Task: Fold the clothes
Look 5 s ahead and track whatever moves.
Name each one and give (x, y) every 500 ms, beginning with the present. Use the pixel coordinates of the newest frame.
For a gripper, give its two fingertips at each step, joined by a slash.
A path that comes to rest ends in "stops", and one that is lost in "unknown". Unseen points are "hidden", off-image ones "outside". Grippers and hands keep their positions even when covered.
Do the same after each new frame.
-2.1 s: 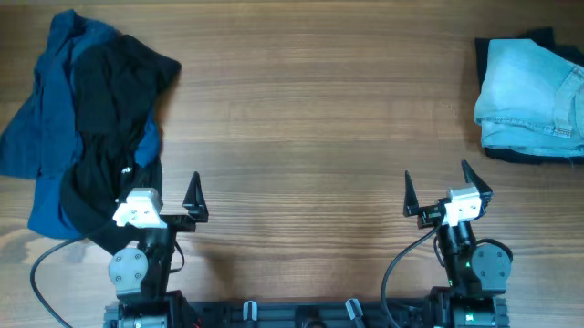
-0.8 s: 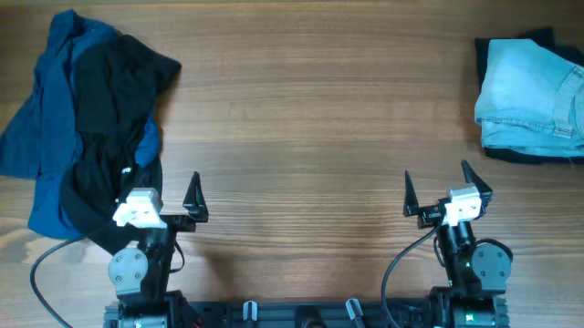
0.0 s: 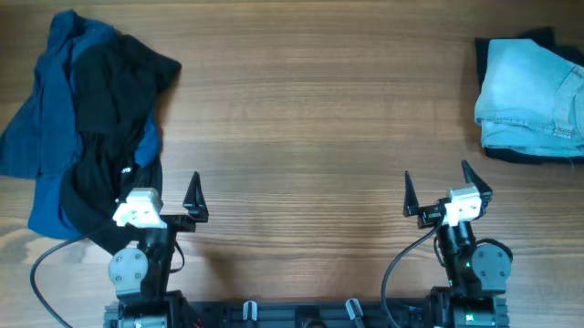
robot's left gripper: (147, 173)/(194, 173) (147, 173)/(194, 173) (147, 173)/(194, 173) (152, 171)/(198, 173) (140, 150)/(187, 145) (149, 141)/(192, 125) (164, 133)/(202, 117) (129, 137)/(165, 116) (131, 140)/(163, 122) (105, 120)/(147, 105) (99, 115)/(136, 102)
robot's right gripper: (409, 172)/(460, 162) (409, 172)/(460, 162) (409, 172)/(460, 162) (410, 168)/(466, 155) (406, 117)/(459, 93) (377, 85)/(411, 78) (348, 94)/(379, 86) (319, 90)/(359, 80) (322, 94)/(362, 86) (323, 86)/(365, 77) (325, 84)/(367, 76)

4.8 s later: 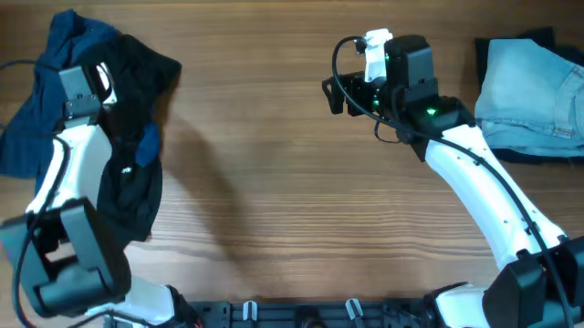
black shirt with white logo: (117, 139) (117, 139) (117, 139) (116, 138) (118, 138) (124, 143) (129, 149) stops
robot's left gripper: (101, 120)/(140, 107) (103, 114)/(134, 103) (112, 108)/(121, 104) (100, 90)/(100, 90) (90, 69)/(90, 69) (103, 71)/(103, 71) (80, 101)/(119, 75) (61, 125)/(98, 104) (65, 132)/(81, 122) (47, 106)/(47, 106) outside

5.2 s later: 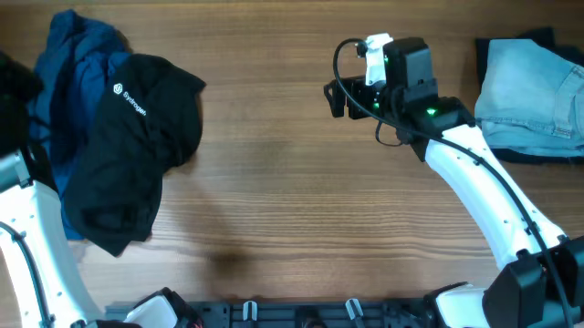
robot's left gripper: outside/(6, 57) (33, 109)/(73, 83) (38, 123)/(66, 106) (41, 104)/(41, 104) outside outside/(29, 13) (22, 56)/(72, 39) (34, 68)/(80, 55) (65, 74)/(77, 72) (55, 62)/(66, 59) (47, 48)/(49, 47)
robot's right gripper: (327, 90)/(369, 83) (327, 91)/(369, 85) (327, 92)/(369, 85) (328, 92)/(369, 86) (327, 95)/(369, 89) (293, 85)/(329, 76) (289, 103)/(325, 93) (294, 109)/(330, 98) stops

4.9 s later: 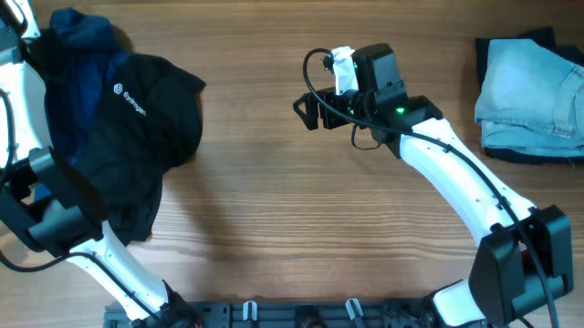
navy blue buttoned garment: (56, 88) (55, 83) (71, 68) (151, 77) (294, 80) (260, 77) (269, 79) (279, 84) (283, 100) (242, 102) (242, 98)
robot's left gripper: (40, 49)/(54, 45) (48, 45)/(48, 45) outside outside outside outside outside outside (257, 25)/(257, 25) (242, 24)/(242, 24) (239, 17)/(239, 17)
robot's right gripper: (296, 106)/(333, 96) (296, 106)/(333, 96) (304, 101)/(341, 92) (367, 71)/(411, 66) (389, 95)/(430, 100) (359, 81)/(380, 96) (348, 71)/(351, 90) (338, 67)/(338, 67) (414, 65)/(414, 65) (426, 74)/(426, 74) (403, 87)/(421, 108)

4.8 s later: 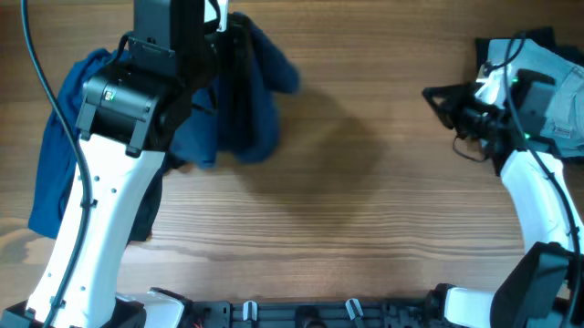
navy blue buttoned garment: (233, 93) (256, 105) (244, 93) (249, 93) (254, 93) (251, 99) (249, 100) (249, 113) (249, 129) (249, 135) (248, 138)
robot's left gripper: (239, 20)/(239, 20) (241, 18)/(241, 18) (244, 16)/(244, 16) (245, 16)/(245, 16) (245, 17)/(245, 17) (245, 20)/(245, 20) (246, 20)/(246, 20) (246, 20)/(246, 20) (221, 14)/(274, 26) (217, 29)/(275, 43) (211, 70)/(263, 76)
robot's right gripper: (423, 94)/(425, 97) (379, 72)/(395, 94) (308, 81)/(319, 97) (306, 60)/(311, 79) (310, 50)/(312, 52) (301, 79)/(303, 64) (294, 88)/(301, 62) (278, 74)/(288, 50) (299, 46)/(299, 46) (364, 42)/(366, 39) (330, 81)/(339, 77)

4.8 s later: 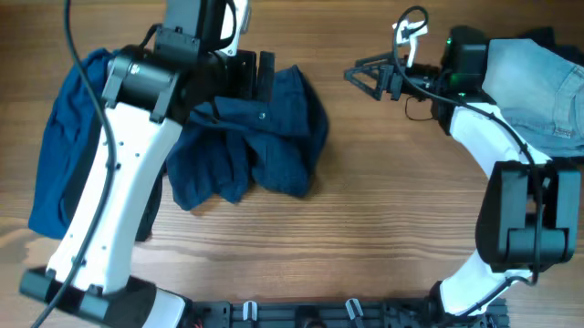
navy blue buttoned garment: (248, 138) (248, 138) (248, 138) (248, 138) (249, 138) (250, 136) (276, 89) (293, 72) (293, 81) stops
robot's left gripper: (217, 66)/(269, 74) (198, 66)/(251, 70) (218, 34)/(267, 44) (271, 75)/(306, 95) (281, 78)/(314, 99) (281, 81)/(281, 82) outside outside outside stops
robot's right gripper: (345, 76)/(353, 67) (306, 88)/(322, 89) (337, 88)/(357, 103) (378, 88)/(401, 108) (378, 91)/(402, 109) (378, 92)/(403, 111) (359, 103)/(383, 121) (357, 70)/(377, 88) (359, 83)/(380, 101) (362, 78)/(380, 95) (366, 84)/(380, 97)

